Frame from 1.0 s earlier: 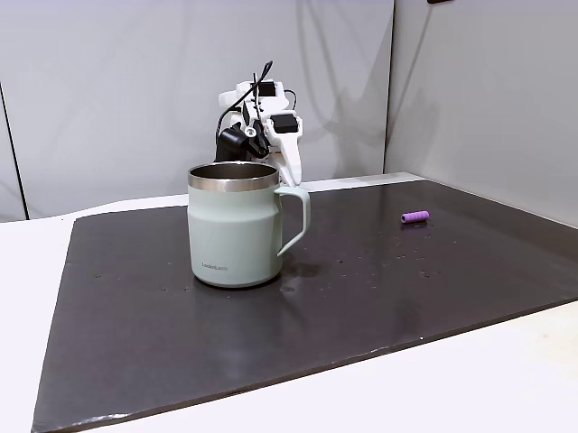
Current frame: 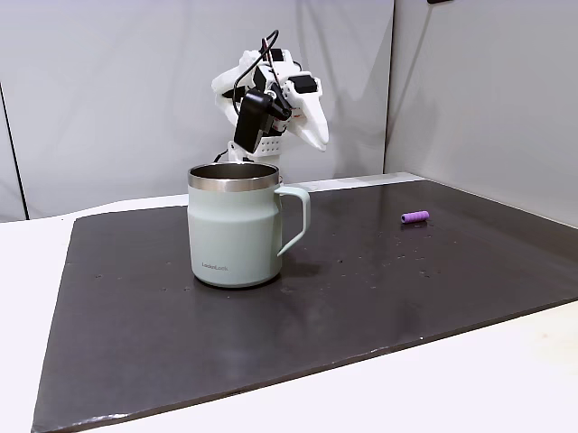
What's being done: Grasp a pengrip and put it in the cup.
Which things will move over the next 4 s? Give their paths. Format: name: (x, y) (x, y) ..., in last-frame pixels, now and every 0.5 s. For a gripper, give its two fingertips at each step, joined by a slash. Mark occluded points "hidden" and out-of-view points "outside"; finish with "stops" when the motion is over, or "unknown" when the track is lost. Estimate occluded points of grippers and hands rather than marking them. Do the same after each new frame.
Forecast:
purple pen grip: (415, 216) (415, 216) (415, 216) (415, 216) (415, 216) (405, 205) (387, 154) (318, 123) (252, 130)
white robot gripper: (325, 145)/(322, 151) (372, 155)/(364, 158) (420, 166)/(406, 165) (427, 193)/(412, 188) (424, 225)/(409, 214) (410, 210)/(403, 204) (393, 158)/(385, 153) (320, 126)/(317, 122) (252, 132)/(252, 127)

